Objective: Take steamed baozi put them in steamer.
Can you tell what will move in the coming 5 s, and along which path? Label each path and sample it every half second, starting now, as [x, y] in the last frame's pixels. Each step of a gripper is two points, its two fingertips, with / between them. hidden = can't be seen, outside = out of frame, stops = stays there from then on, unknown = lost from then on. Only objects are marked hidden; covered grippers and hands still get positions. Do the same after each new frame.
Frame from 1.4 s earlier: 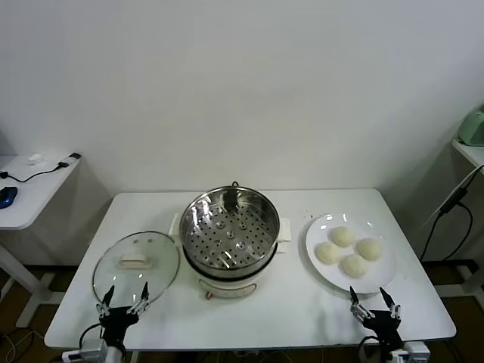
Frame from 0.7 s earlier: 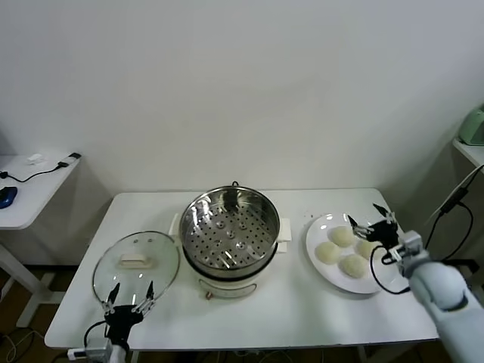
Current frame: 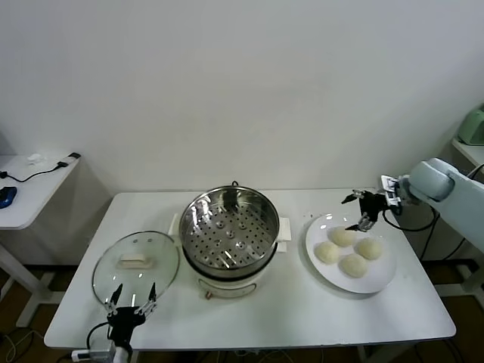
white baozi: [343, 237] [343, 237] [343, 237] [342, 233] [323, 208] [267, 189] [240, 203] [234, 210] stops
robot's right gripper: [348, 212]/[353, 237] [350, 219]/[358, 242] [343, 225]/[349, 247] [343, 227]/[346, 245] [322, 187]/[329, 206] [245, 187]/[264, 203] [228, 202]/[250, 209] [223, 208]/[245, 214] [221, 199]/[248, 208] [287, 174]/[311, 192] [338, 216]/[350, 241]

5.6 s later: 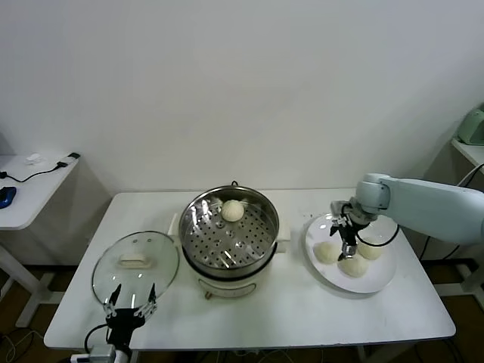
white baozi: [327, 253] [327, 253] [327, 240] [307, 187] [233, 198] [213, 225] [205, 231] stops
robot's left gripper: [120, 286]/[152, 285] [121, 286]/[154, 285] [123, 285]/[156, 284] [124, 281]/[157, 281] [124, 279]/[157, 279] [127, 279]/[159, 280] [126, 279]/[159, 280] [126, 279]/[159, 280] [124, 283]/[157, 282] [121, 287]/[154, 286] [122, 286]/[155, 286]
robot's right gripper: [333, 237]/[339, 262] [329, 242]/[333, 263] [330, 224]/[333, 244] [297, 174]/[300, 196] [233, 193]/[235, 216] [215, 217]/[216, 238] [211, 217]/[212, 243] [257, 190]/[263, 216] [351, 213]/[360, 240] [360, 245]/[368, 272] [354, 252]/[360, 277]

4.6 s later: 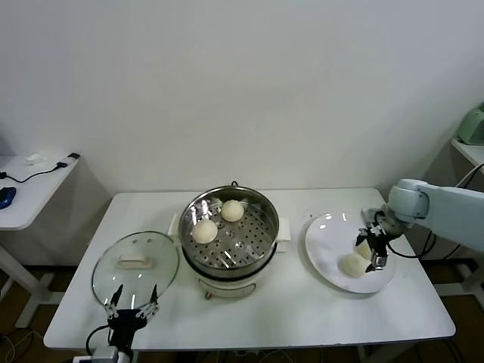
white baozi: [354, 265] [354, 265] [354, 265] [327, 213] [295, 217] [260, 237] [226, 256] stops
robot's right gripper: [359, 248]/[367, 274] [353, 252]/[359, 277] [353, 257]/[358, 274] [328, 203]/[335, 221] [244, 195]/[262, 209] [223, 239]/[245, 244] [216, 257]/[239, 262] [218, 234]/[249, 242] [310, 187]/[332, 209] [362, 218]/[374, 243] [371, 233]/[379, 258]

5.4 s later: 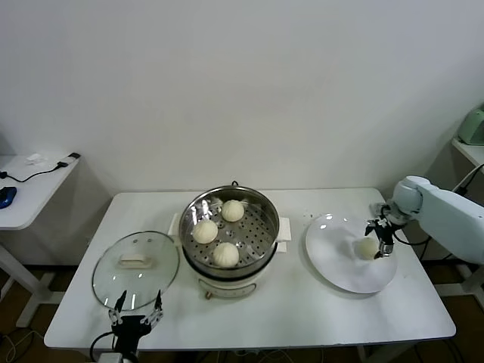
white baozi: [369, 249] [368, 244] [336, 205] [280, 199] [259, 220] [254, 231] stops
robot's left gripper: [125, 292]/[158, 291] [125, 291]/[158, 290] [129, 286]/[162, 286] [133, 283]/[166, 283] [134, 282]/[167, 282] [134, 282]/[166, 283] [129, 280]/[163, 280] [120, 274]/[154, 272] [116, 266]/[151, 265] [117, 264]/[151, 267] [110, 267]/[146, 270]
robot's right gripper: [368, 237]/[376, 260] [368, 240]/[373, 255] [339, 197]/[345, 214] [277, 186]/[282, 205] [259, 213]/[262, 230] [256, 223]/[259, 241] [249, 206]/[253, 233] [267, 141]/[256, 167] [334, 141]/[311, 157] [389, 191]/[360, 195] [383, 251]/[354, 250]

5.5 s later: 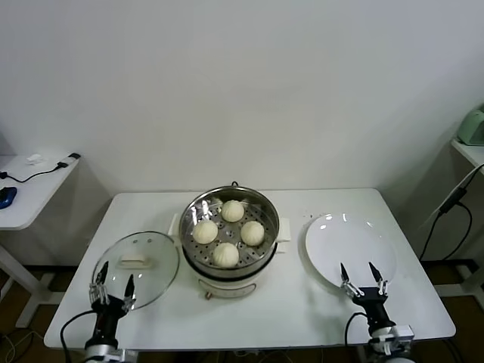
glass lid with white handle: [136, 270] [136, 270] [136, 270] [136, 270] [136, 270] [125, 258] [114, 245] [117, 235] [173, 231] [212, 224] [233, 224]
robot's left gripper: [104, 263]/[131, 275] [124, 259]/[132, 273] [125, 251]/[130, 266] [124, 246]/[129, 259] [128, 254]/[129, 257] [122, 254]/[123, 255] [88, 240]/[90, 242] [93, 213]/[95, 214] [153, 209]/[155, 211] [200, 202]/[201, 204] [223, 201]/[224, 203]
robot's right gripper: [372, 265]/[344, 265] [368, 272]/[340, 272] [366, 273]/[337, 274] [362, 270]/[333, 272] [361, 270]/[332, 272] [361, 270]/[332, 272] [358, 269]/[329, 272] [358, 270]/[329, 274] [356, 272]/[327, 276] [364, 275]/[334, 278] [373, 274]/[343, 276]

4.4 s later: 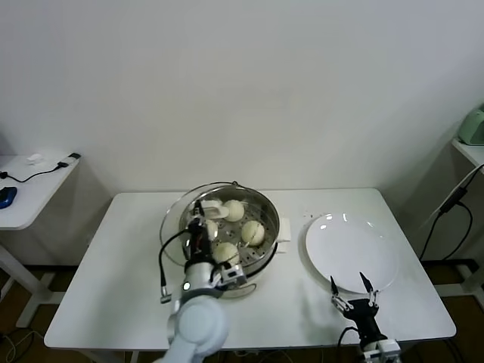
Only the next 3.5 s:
glass lid with white handle: [207, 225] [234, 223] [229, 227] stops
robot's left gripper: [192, 203]/[193, 205] [222, 200]/[223, 202] [220, 204]/[220, 205] [223, 207]/[223, 209] [225, 207]/[229, 218] [195, 192]/[215, 211] [135, 213]/[168, 224] [129, 248]/[159, 251]
robot's right gripper: [362, 275]/[332, 278] [371, 275]/[341, 277] [374, 273]/[343, 274] [373, 271]/[342, 273] [371, 270]/[340, 272] [369, 272]/[338, 274] [377, 268]/[346, 269] [374, 268]/[343, 269]

